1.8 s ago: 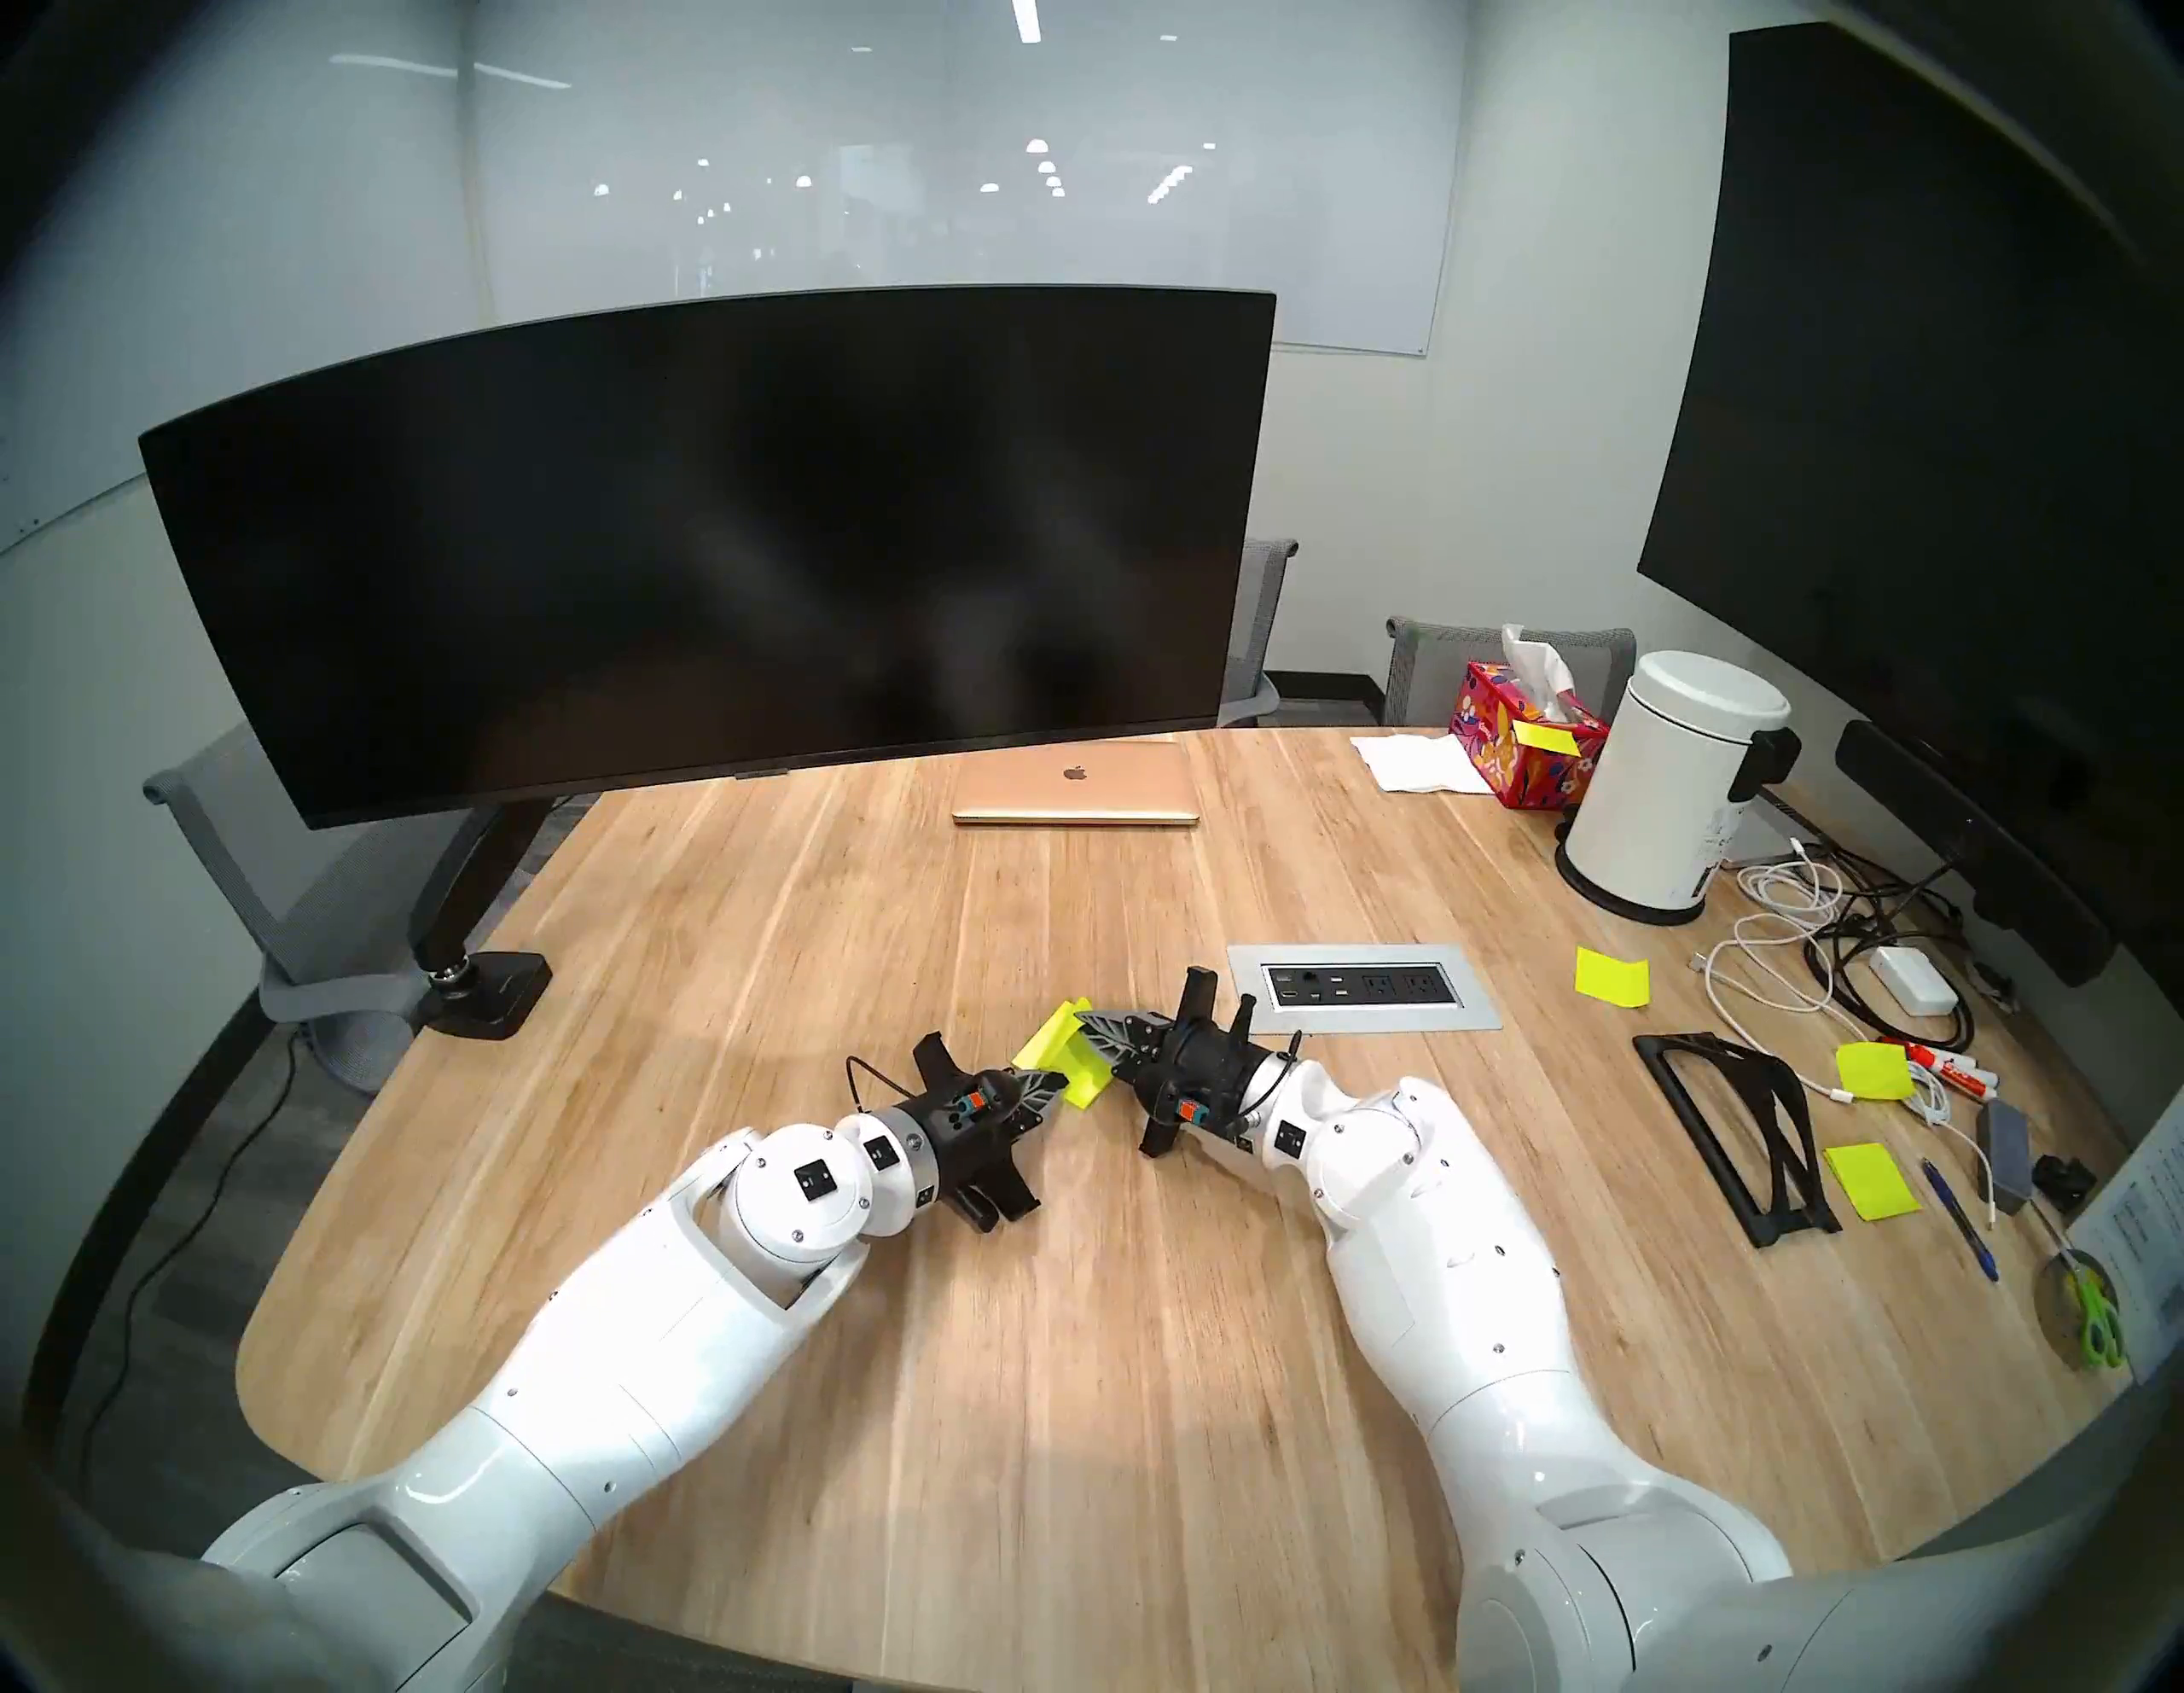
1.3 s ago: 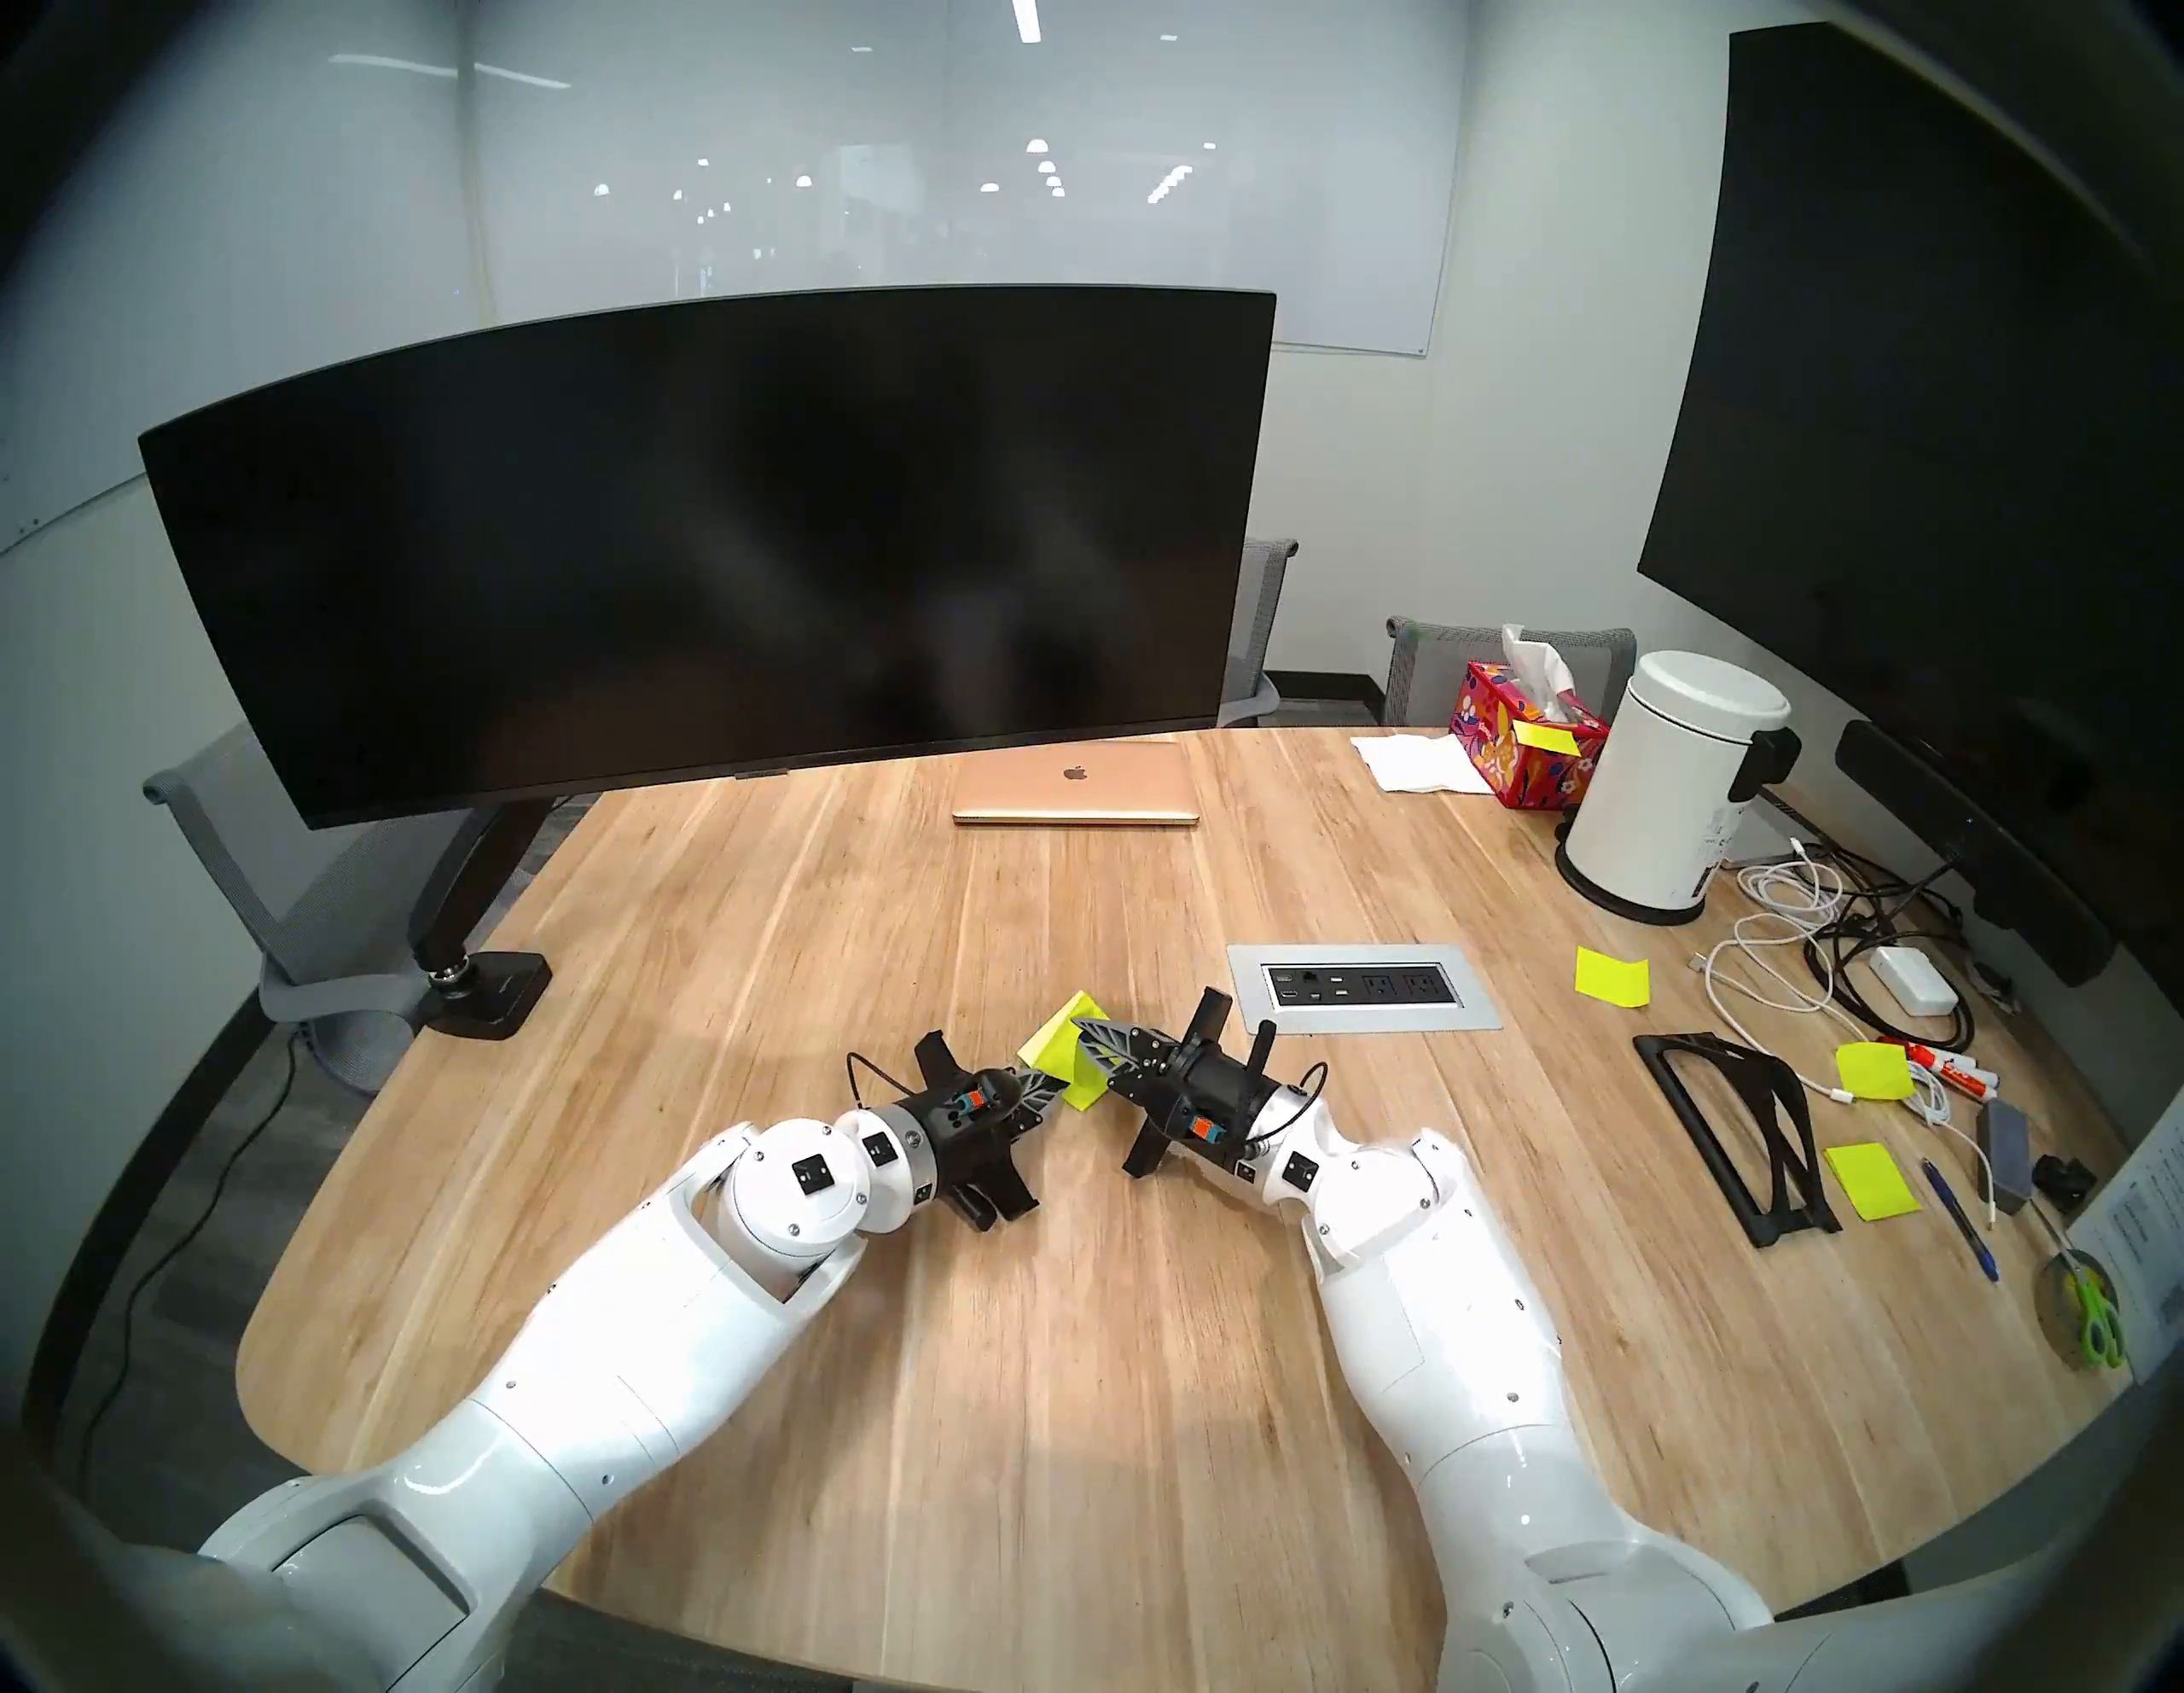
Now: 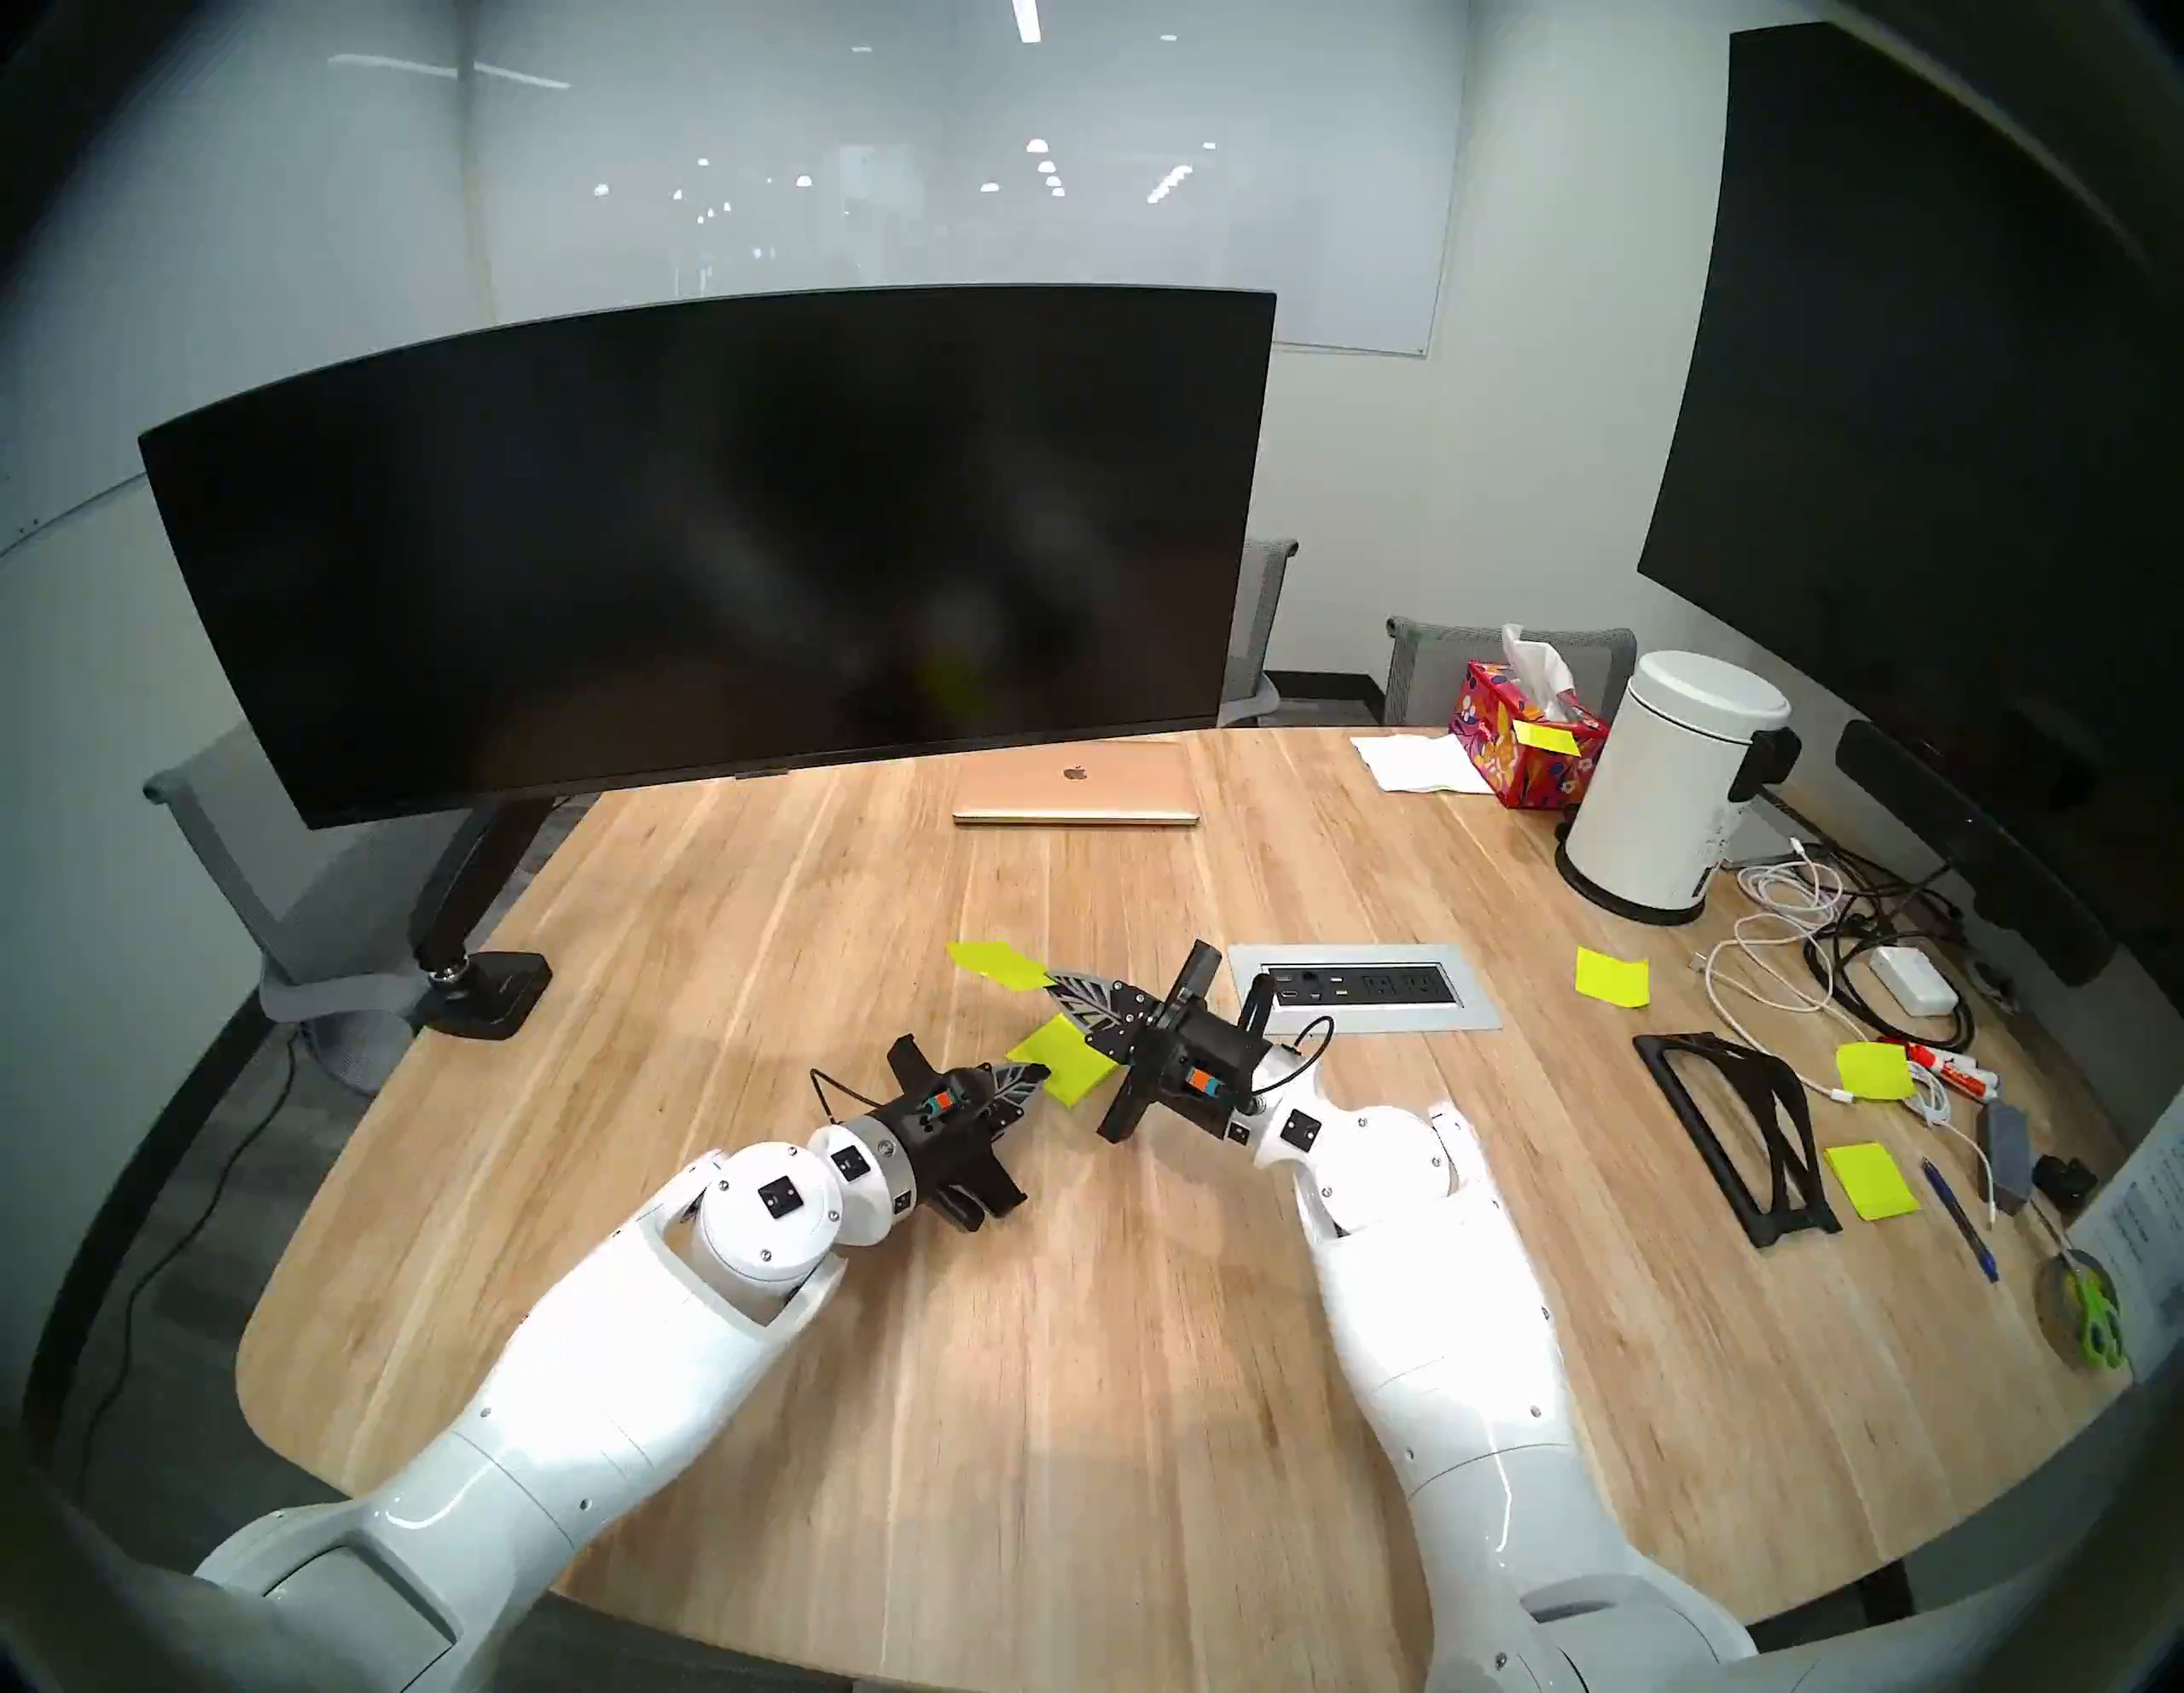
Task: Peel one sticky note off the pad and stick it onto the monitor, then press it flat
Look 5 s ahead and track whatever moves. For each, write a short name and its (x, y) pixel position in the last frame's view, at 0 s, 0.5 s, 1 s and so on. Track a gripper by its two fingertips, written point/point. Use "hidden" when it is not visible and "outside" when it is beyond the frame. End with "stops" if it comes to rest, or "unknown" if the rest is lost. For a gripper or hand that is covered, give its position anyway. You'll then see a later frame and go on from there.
yellow sticky note: (1003, 966) (1005, 965) (1006, 963) (1007, 964) (1009, 965) (1006, 936) (1019, 879) (1029, 854) (1040, 822) (1056, 799) (1076, 784)
robot's left gripper: (1043, 1064)/(1045, 1067) (990, 966)/(1023, 994) (896, 941)/(990, 986) (878, 906)/(977, 946) (864, 918)/(965, 956) (848, 921)/(947, 958) (840, 926)/(938, 961) (832, 924)/(929, 957) (823, 913)/(917, 945) (827, 903)/(919, 937) (844, 918)/(938, 953)
robot's right gripper: (1047, 976)/(1044, 979) (1043, 981)/(1041, 985) (1050, 978)/(1048, 982) (1047, 979)/(1045, 982) (1050, 987)/(1048, 991) (1047, 948)/(1045, 952) (1061, 901)/(1059, 904) (1069, 876)/(1067, 878) (1073, 848)/(1070, 850) (1107, 816)/(1103, 819) (1114, 808)/(1111, 810)

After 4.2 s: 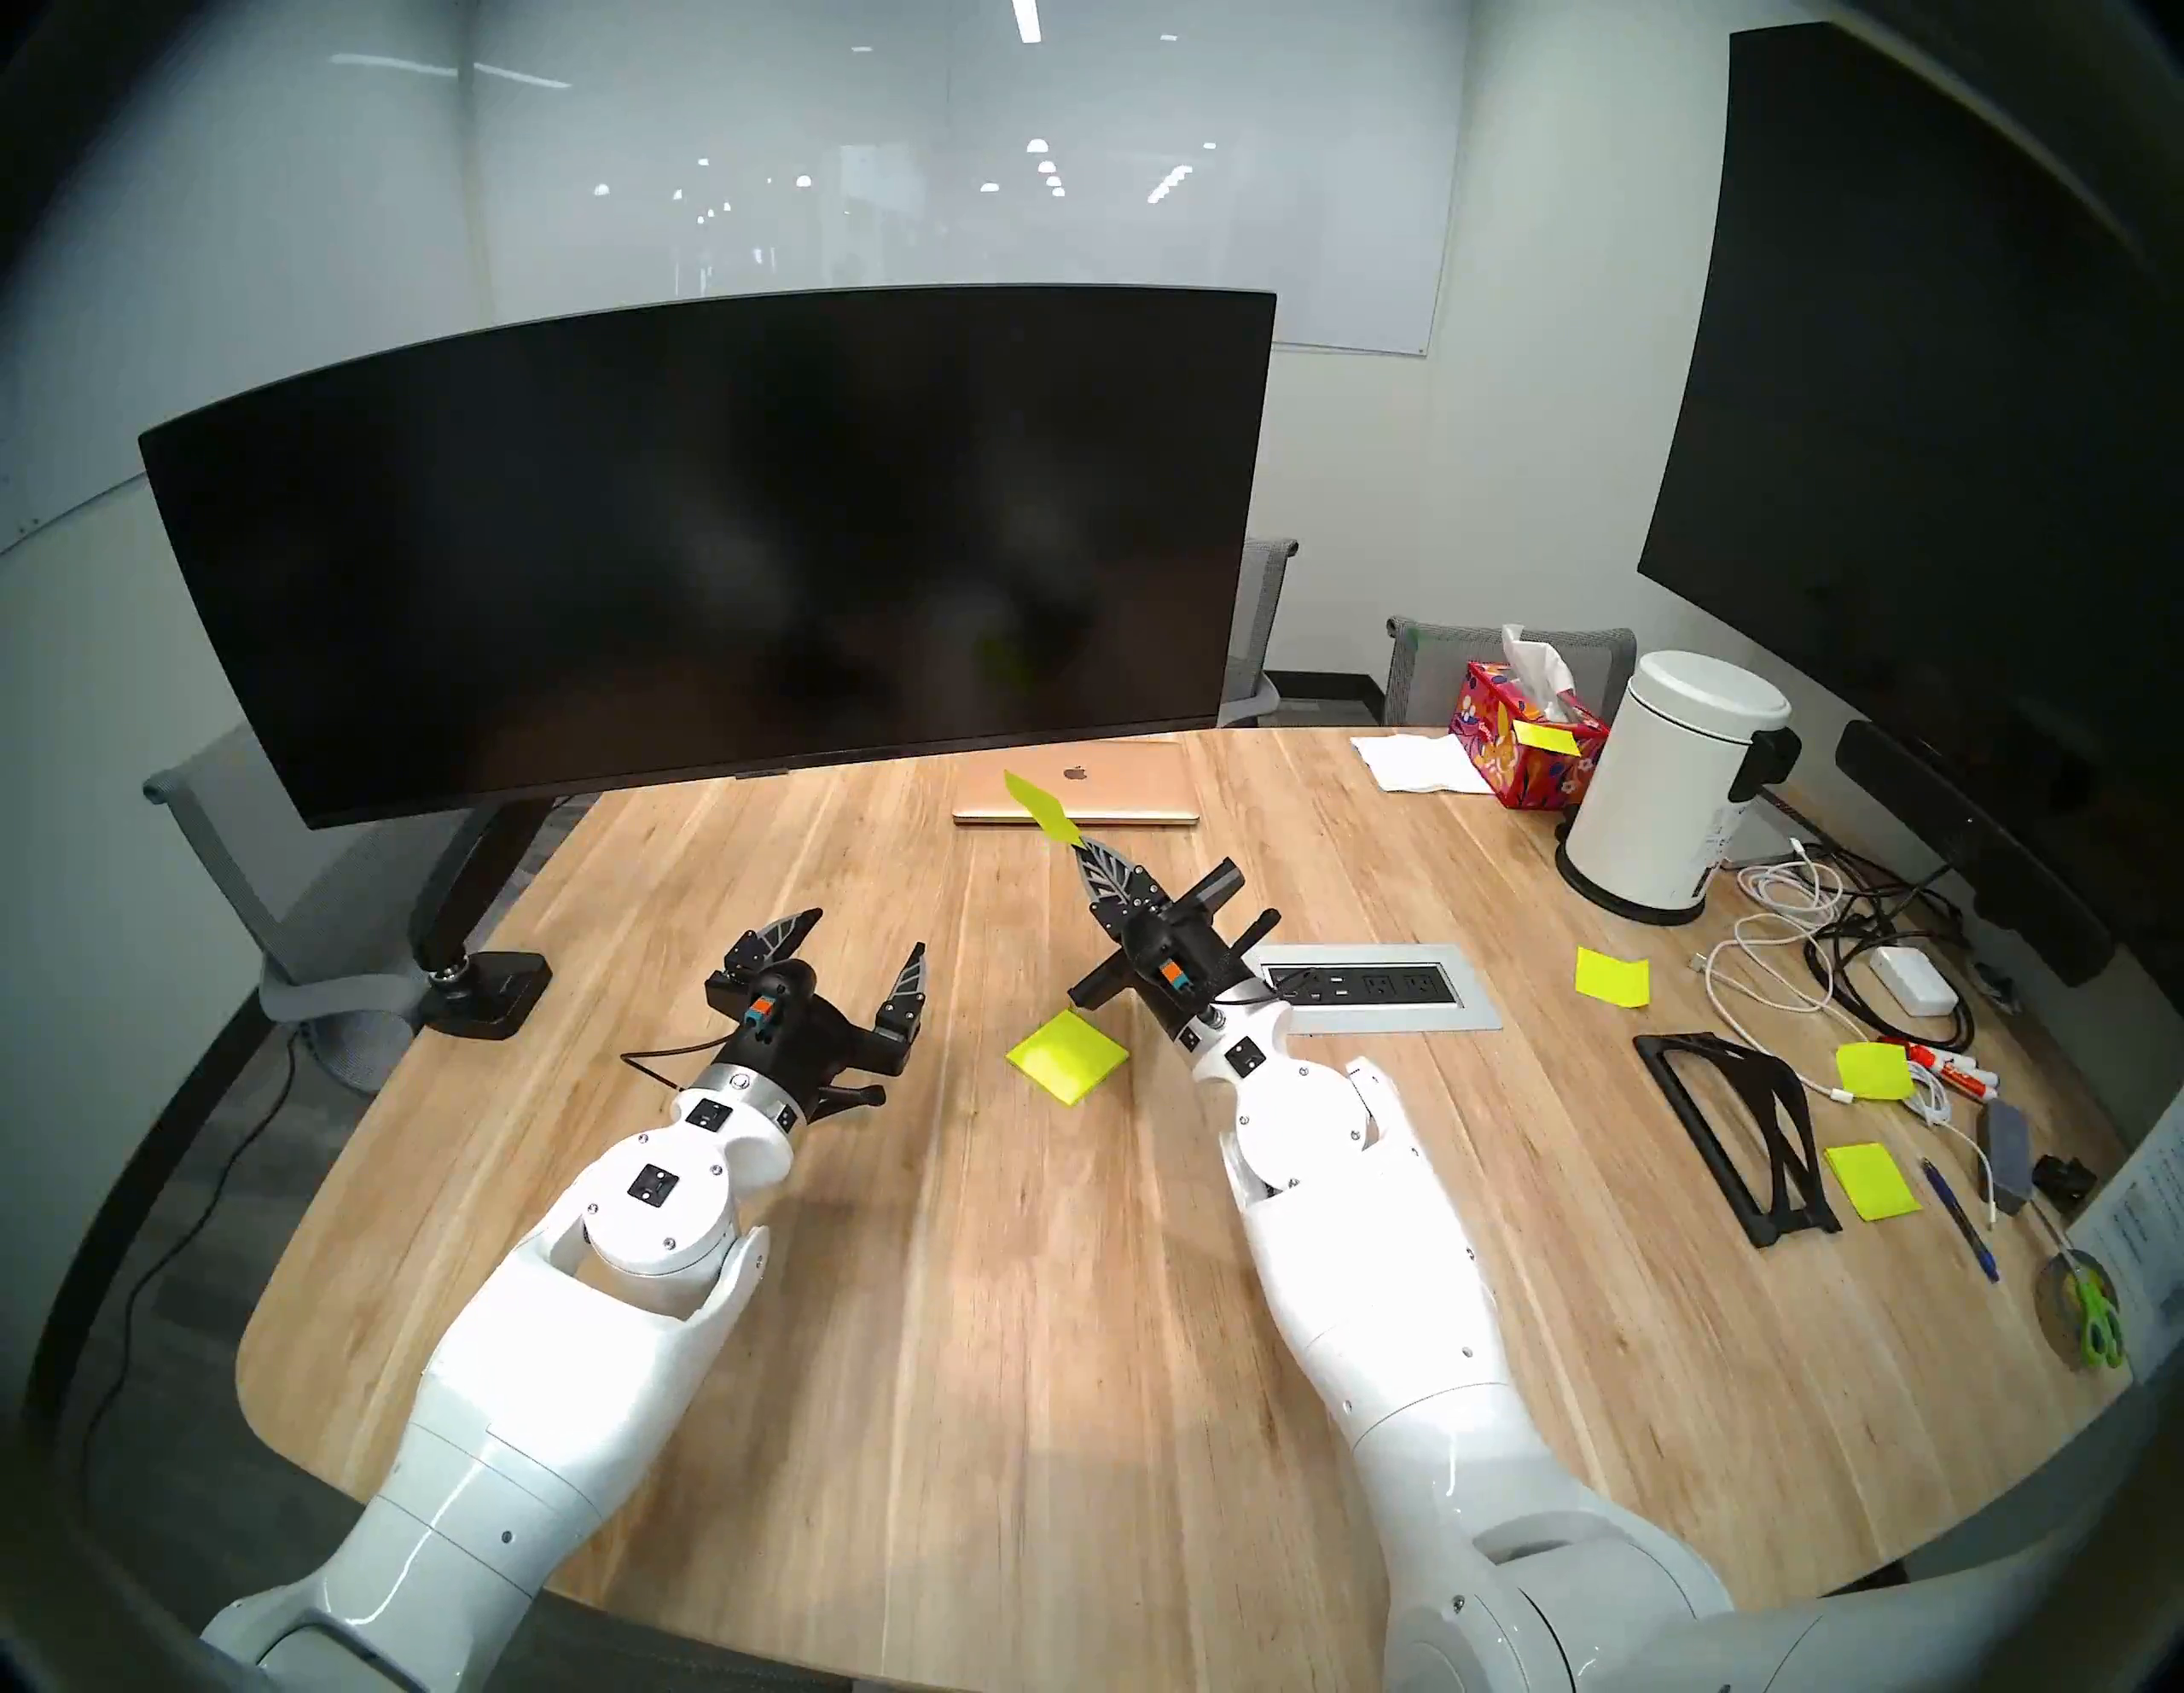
yellow sticky note: (1044, 809) (1064, 793) (1084, 777) (1098, 761) (1103, 744) (1108, 727) (1109, 718) (1109, 706) stops
robot's right gripper: (1085, 834)/(1082, 836) (1106, 815)/(1103, 817) (1124, 801)/(1120, 803) (1125, 796)/(1122, 799) (1126, 787)/(1123, 789) (1139, 760)/(1136, 761) (1140, 750)/(1137, 752) (1137, 735)/(1134, 737) (1140, 725)/(1137, 727) stops

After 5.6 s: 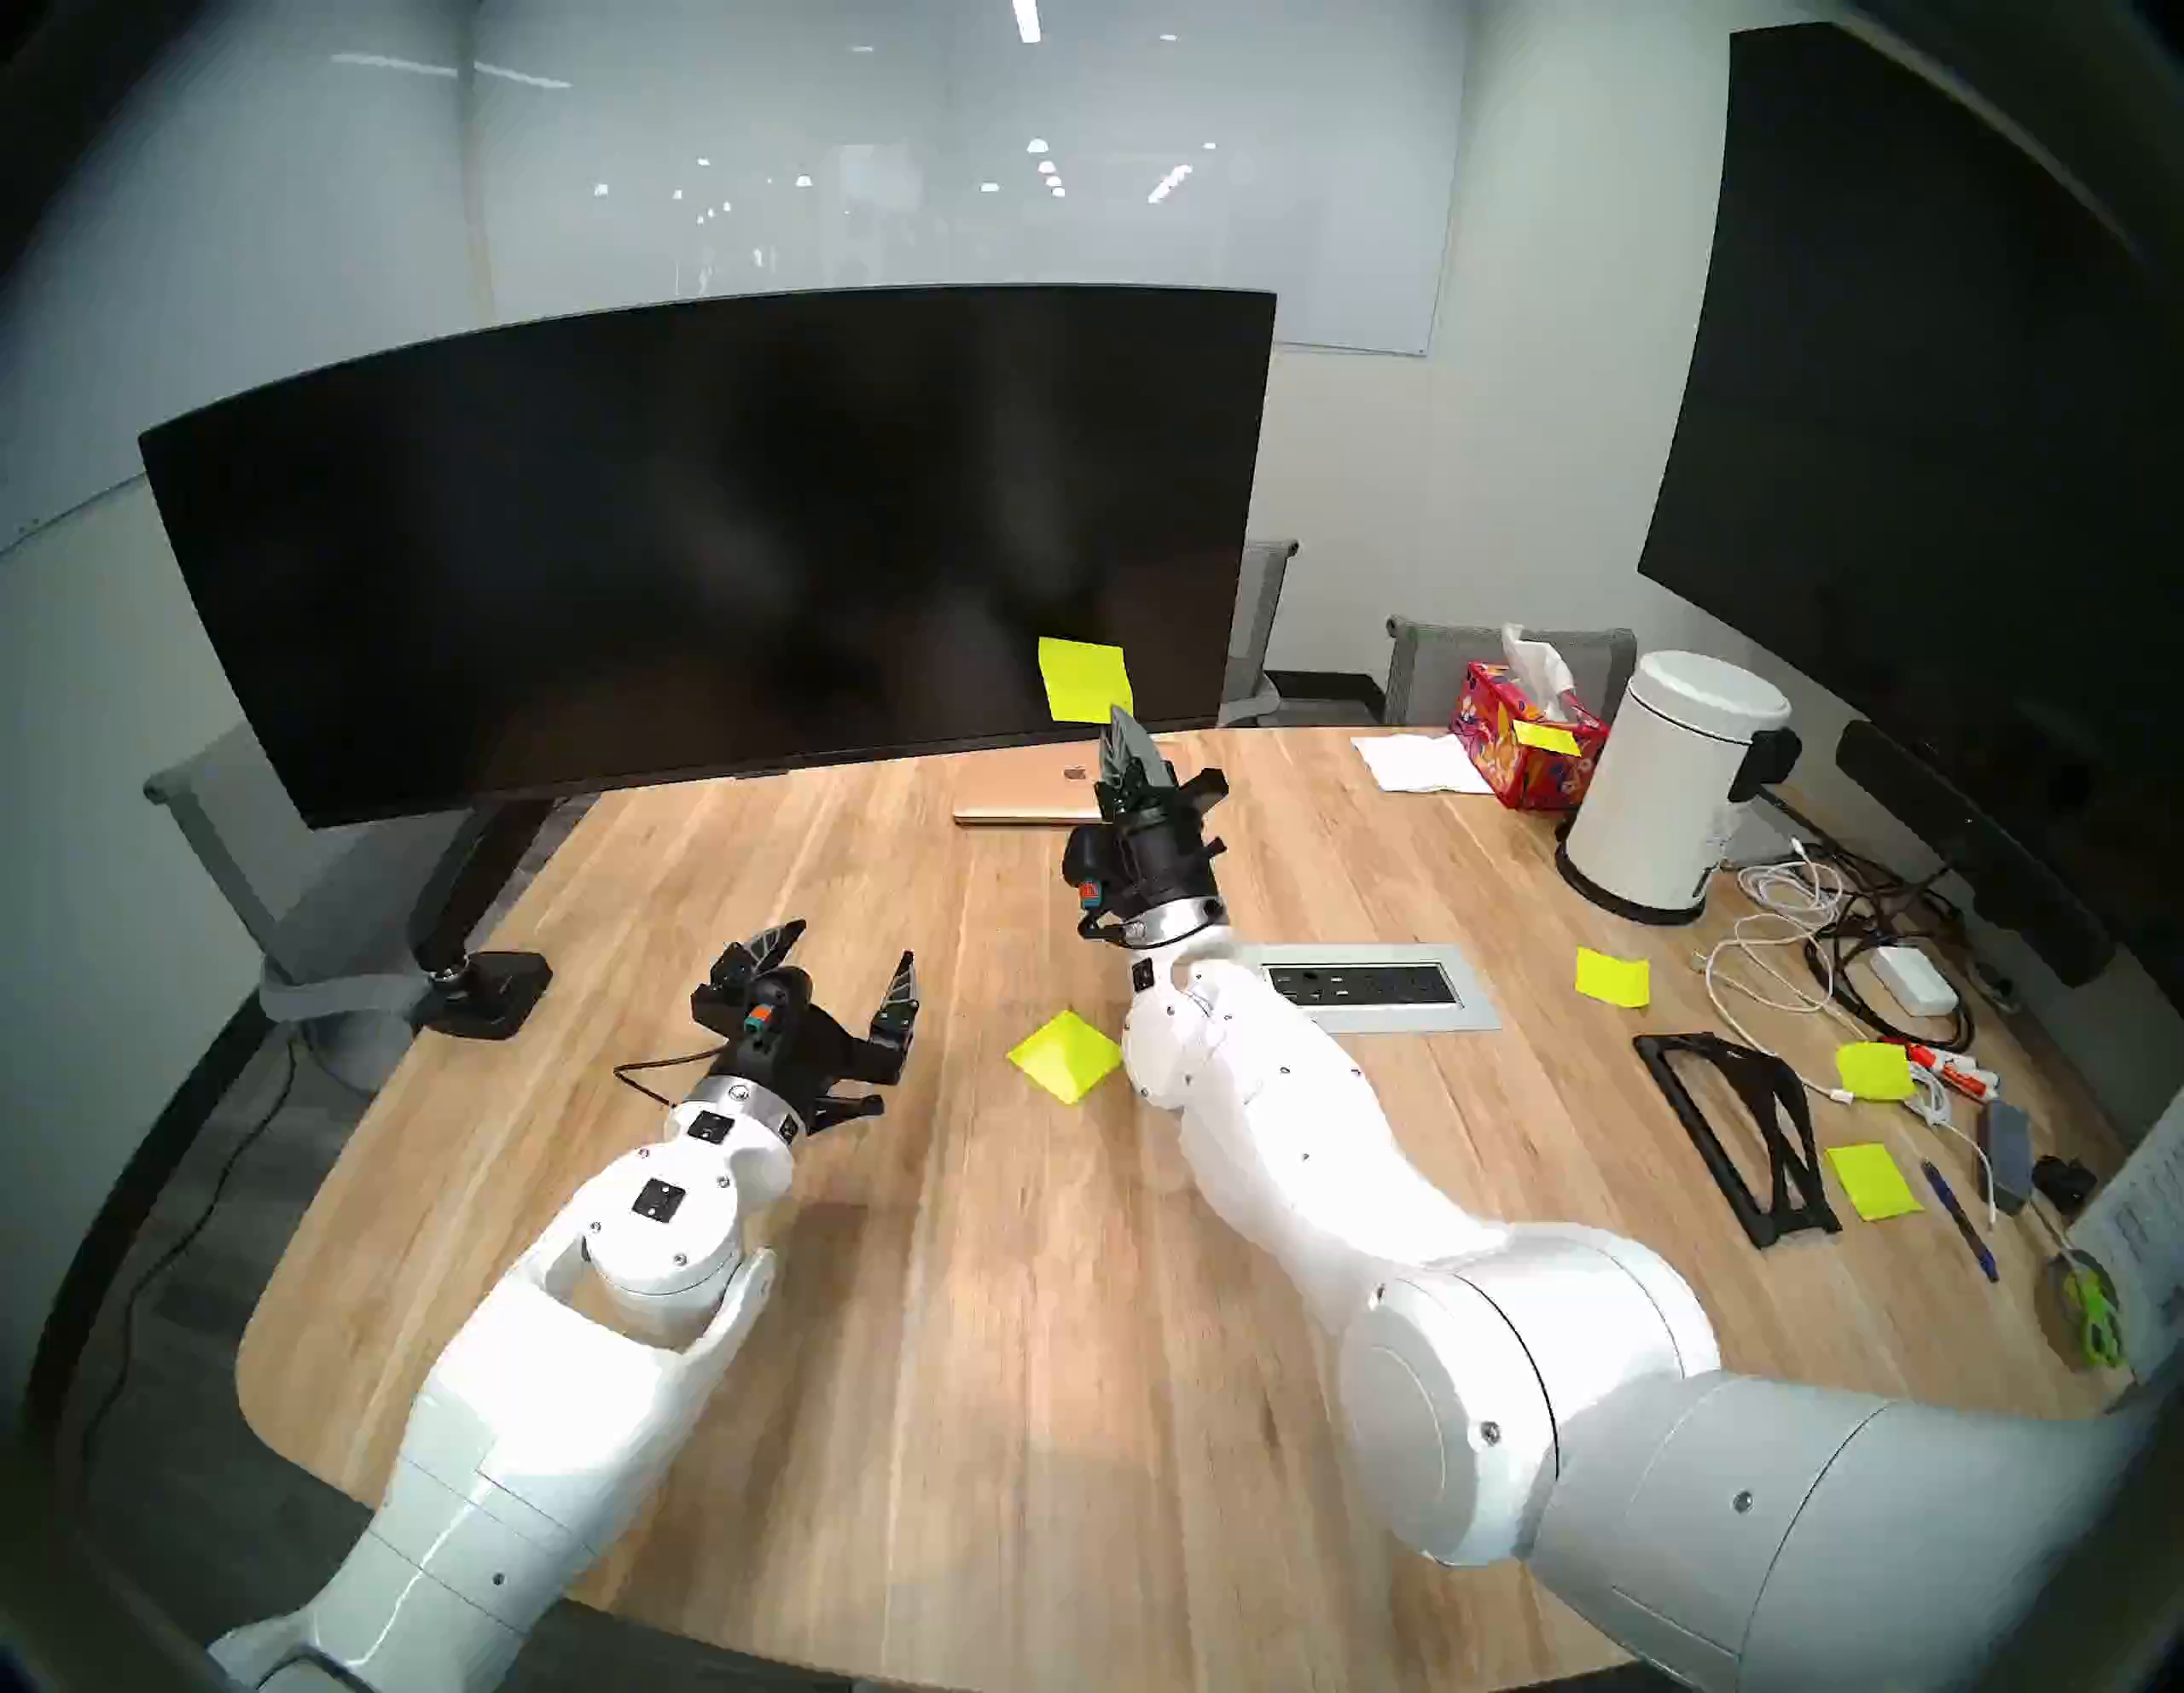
robot's right gripper: (1114, 703)/(1112, 705) (1112, 715)/(1110, 717) (1115, 712)/(1114, 715) (1115, 710)/(1113, 712) (1113, 700)/(1111, 702) (1107, 701)/(1106, 703) (1105, 699)/(1103, 701) (1124, 679)/(1085, 727) (1128, 682)/(1080, 738) (1151, 699)/(1096, 749) (1147, 727)/(1084, 772)

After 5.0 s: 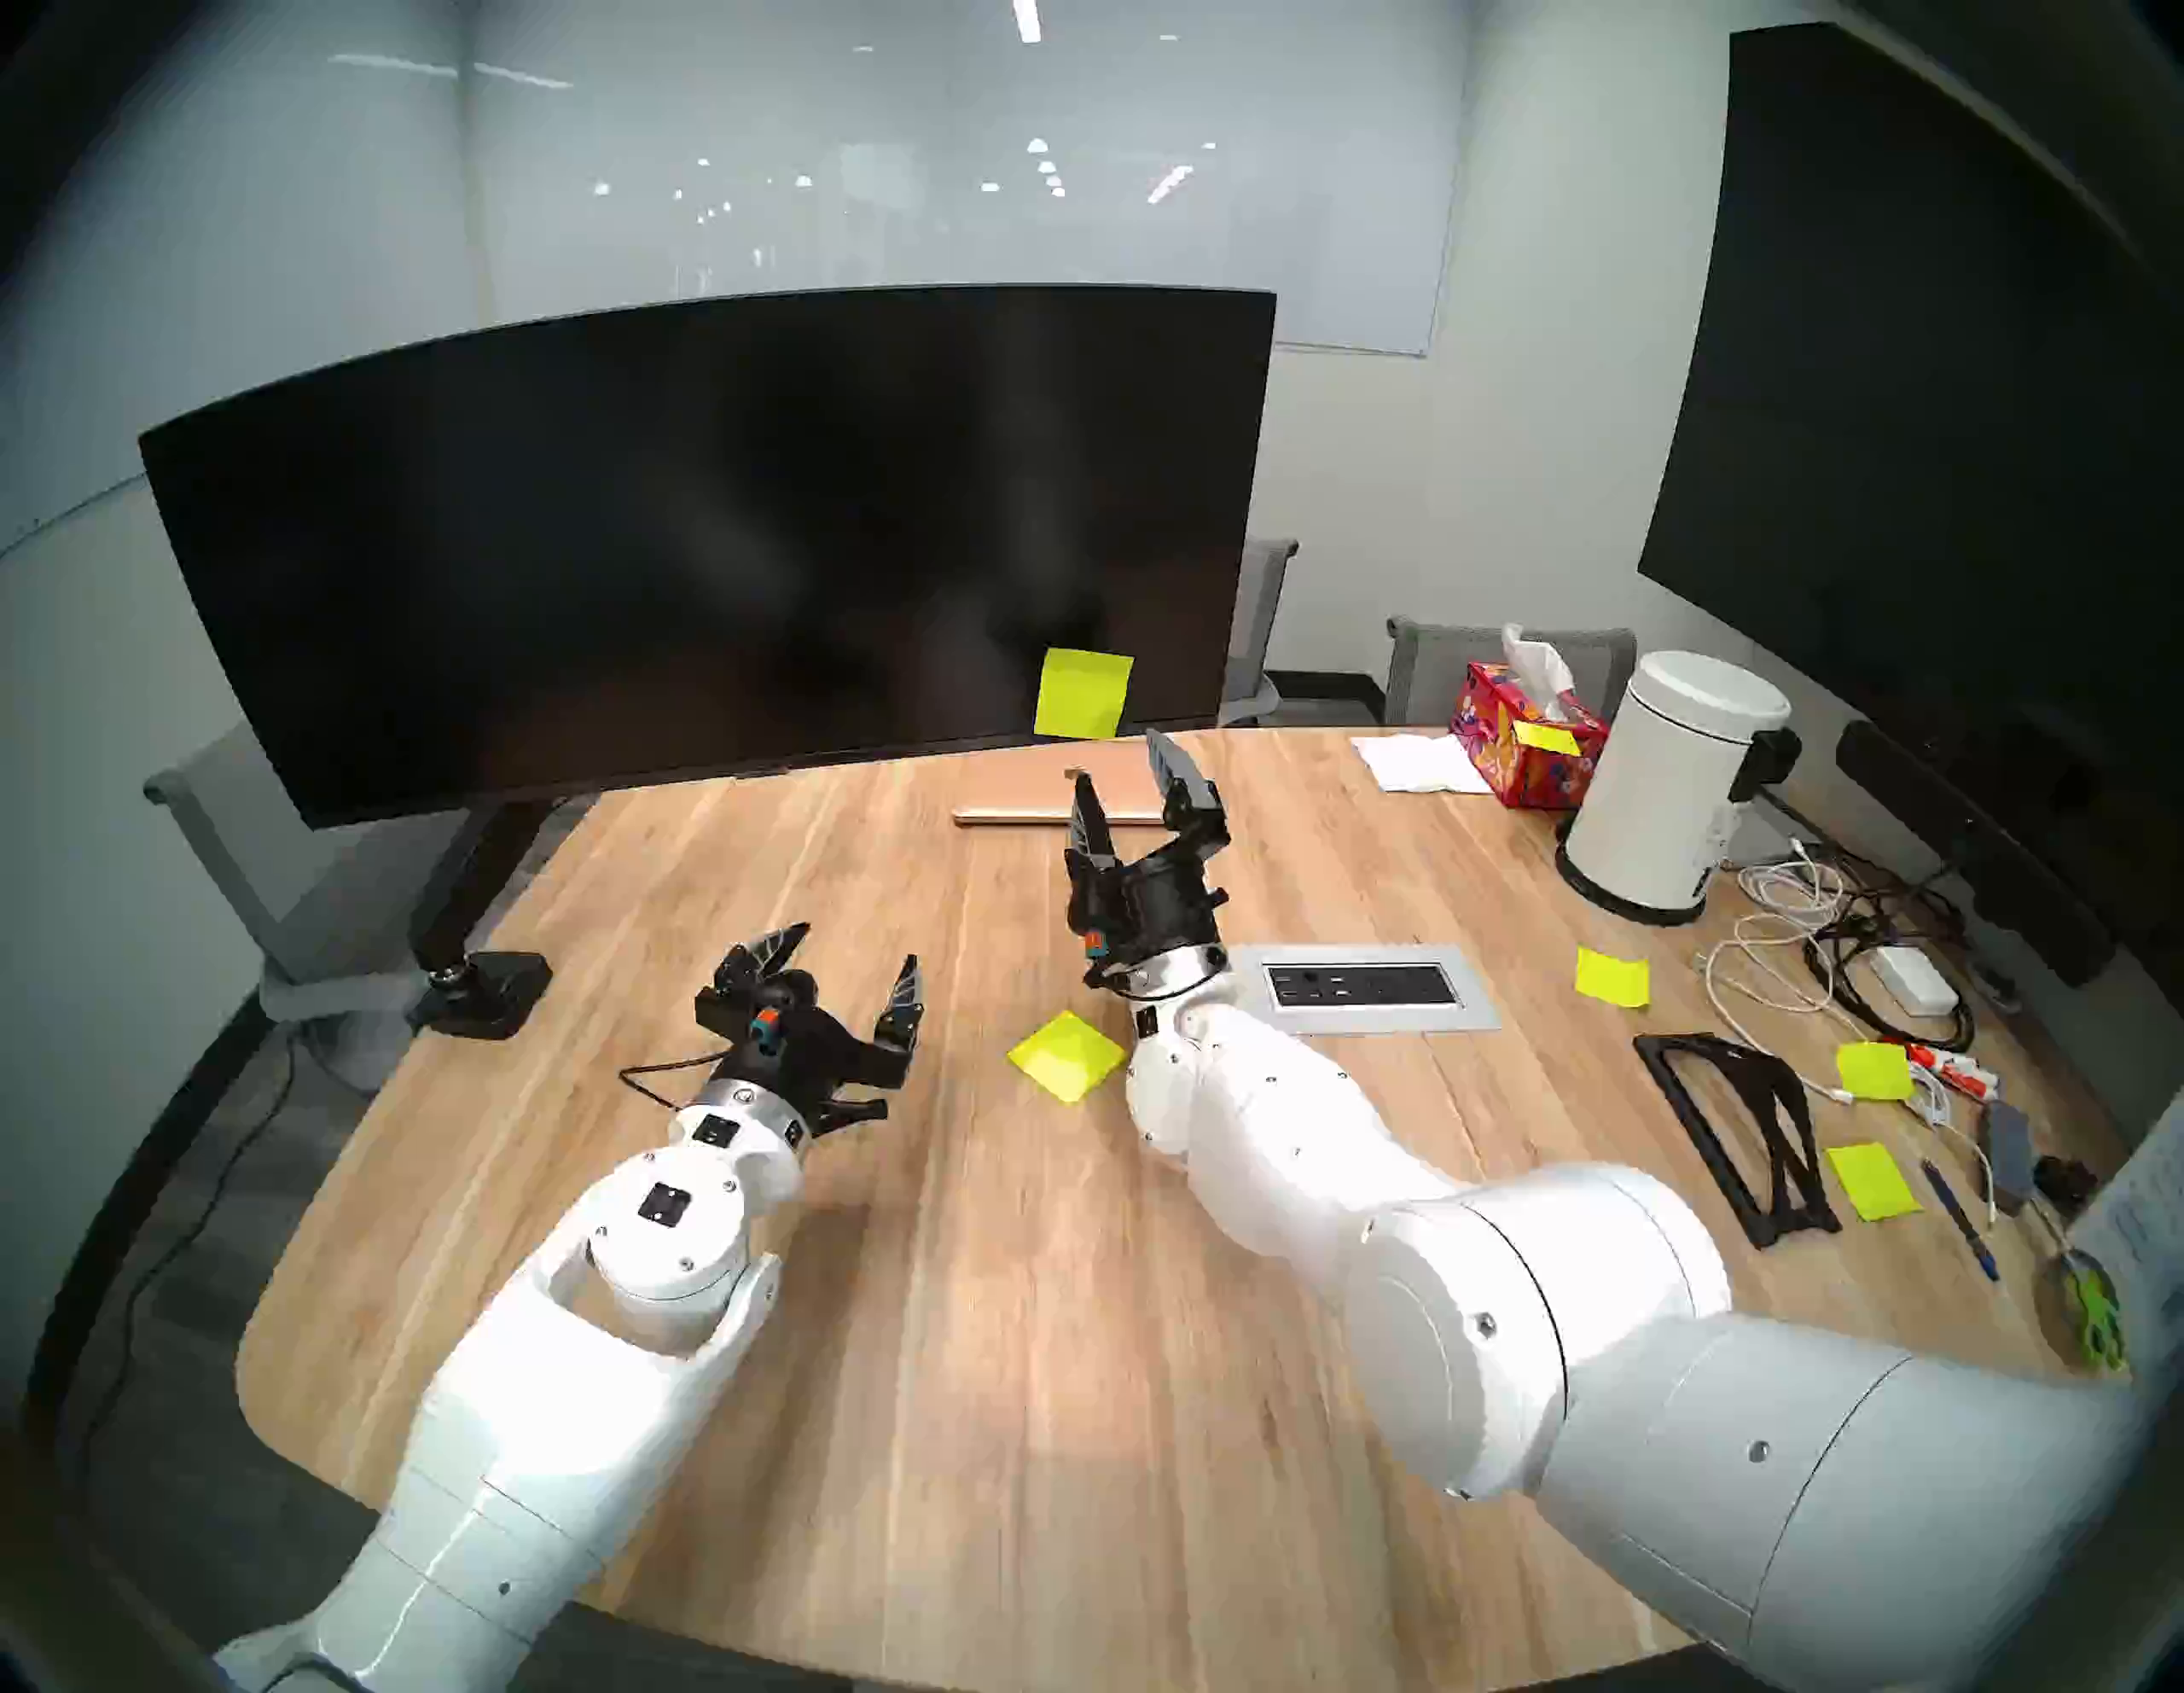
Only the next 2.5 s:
robot's right gripper: (1147, 727)/(1084, 772) (1151, 746)/(1078, 787) (1166, 773)/(1081, 809) (1183, 785)/(1092, 824) (1193, 796)/(1101, 843) (1195, 799)/(1103, 852)

